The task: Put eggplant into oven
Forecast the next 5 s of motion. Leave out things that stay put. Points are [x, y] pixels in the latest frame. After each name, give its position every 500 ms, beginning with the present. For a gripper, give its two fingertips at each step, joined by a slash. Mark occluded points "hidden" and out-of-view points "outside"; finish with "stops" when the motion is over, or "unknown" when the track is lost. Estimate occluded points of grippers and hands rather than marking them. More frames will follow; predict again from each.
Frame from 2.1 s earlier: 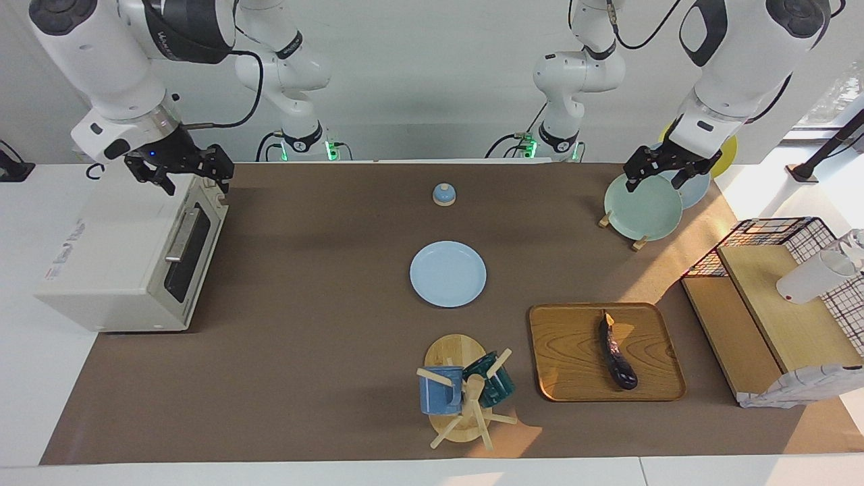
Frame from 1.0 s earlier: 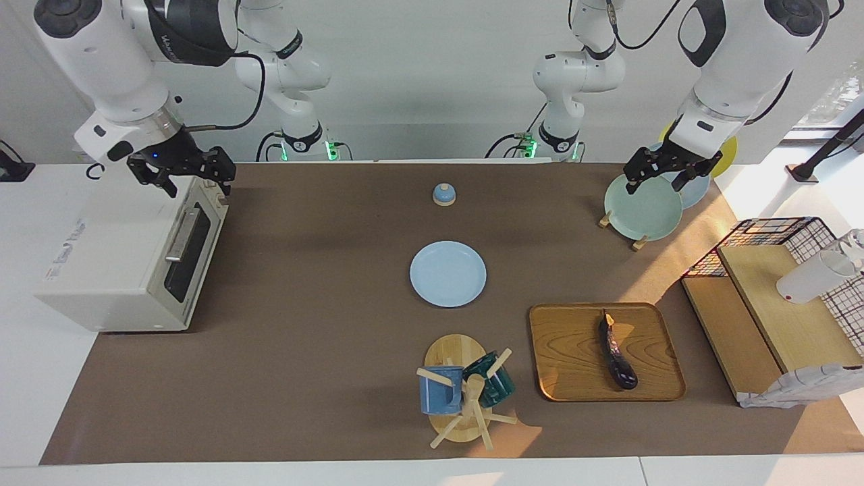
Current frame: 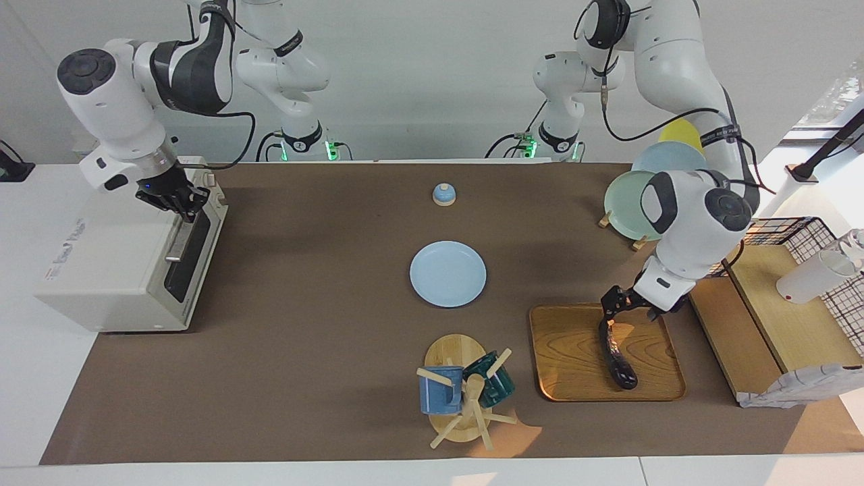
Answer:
dark purple eggplant: [616, 354] [616, 354] [616, 354] [614, 355] [608, 340] [599, 317] [485, 274] [448, 263] stops
oven door with glass window: [193, 254] [193, 254] [197, 255] [220, 266] [234, 273] stops
robot's left gripper: [608, 332]/[646, 332] [603, 341]/[642, 343] [595, 342]/[634, 345] [597, 343]/[624, 347] [606, 336]/[617, 337] [551, 287]/[563, 288] [460, 263]/[471, 264] [439, 260]/[449, 261] [439, 262]/[465, 265] [503, 263]/[542, 264] [591, 246]/[632, 247]
robot's right gripper: [188, 222]/[188, 222] [187, 226]/[187, 226] [226, 236]/[226, 236] [262, 269]/[262, 269] [288, 268]/[288, 268] [297, 263]/[316, 263] [291, 259]/[329, 257] [292, 259]/[331, 256] [293, 259]/[331, 256] [336, 254]/[375, 250] [445, 260]/[483, 256]

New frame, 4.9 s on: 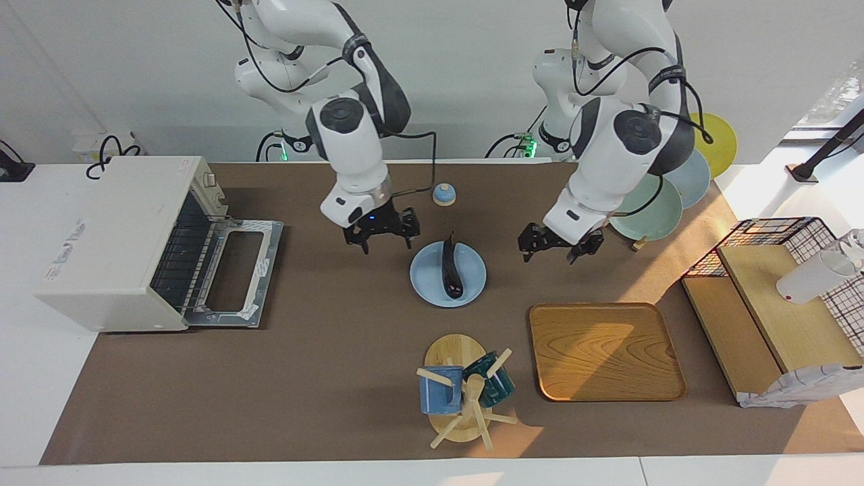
dark purple eggplant: [450, 269] [450, 269] [450, 269] [439, 267] [373, 268] [277, 258] [202, 260] [173, 258] stops
light blue plate: [448, 274] [448, 274] [448, 274] [440, 273] [390, 274] [291, 259] [217, 261] [189, 259] stops
robot's left gripper: [572, 254]/[613, 256] [612, 211]/[654, 212] [610, 203]/[653, 204] [609, 200]/[652, 201] [620, 192]/[664, 192] [630, 188]/[673, 188] stops
robot's right gripper: [422, 256]/[461, 251] [474, 261]/[509, 258] [471, 270]/[492, 268] [479, 269]/[480, 269] [428, 267]/[429, 267] [332, 247]/[334, 247] [253, 249]/[254, 249] [225, 248]/[226, 248] [223, 251]/[228, 250] [234, 249]/[249, 247] [277, 260]/[277, 260]

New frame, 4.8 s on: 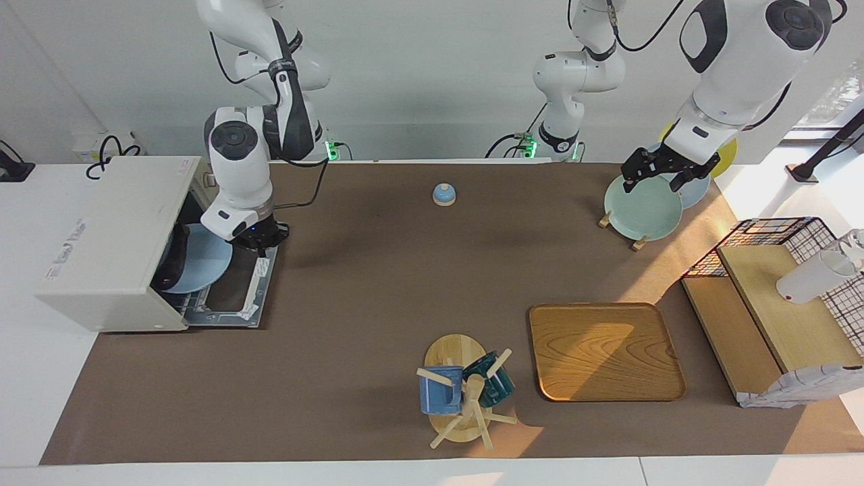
light blue plate: [190, 258] [190, 258] [190, 258] [190, 258] [182, 256] [174, 255] [166, 254] [157, 254] stops
oven door with glass window: [235, 273] [235, 273] [235, 273] [235, 273] [225, 267] [216, 262] [206, 256] [195, 254] stops
robot's right gripper: [260, 254]/[260, 254] [293, 267]/[294, 267] [282, 271]/[282, 271] [279, 270]/[279, 270] [275, 272]/[276, 272] [252, 258]/[253, 258] [210, 240]/[211, 240] [201, 225]/[202, 225] [198, 199]/[226, 197] [193, 199]/[241, 193] [189, 198]/[238, 192]

